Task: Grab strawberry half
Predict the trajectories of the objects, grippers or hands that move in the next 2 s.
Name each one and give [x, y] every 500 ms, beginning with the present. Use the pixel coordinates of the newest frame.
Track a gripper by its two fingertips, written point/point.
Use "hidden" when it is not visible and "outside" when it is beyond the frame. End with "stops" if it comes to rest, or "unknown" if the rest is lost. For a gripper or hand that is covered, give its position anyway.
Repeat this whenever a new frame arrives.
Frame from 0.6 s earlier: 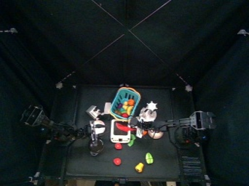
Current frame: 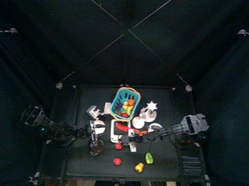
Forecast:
robot's right gripper: [122, 147]/[122, 138] [118, 152]/[117, 143] [118, 153]/[117, 144] stops

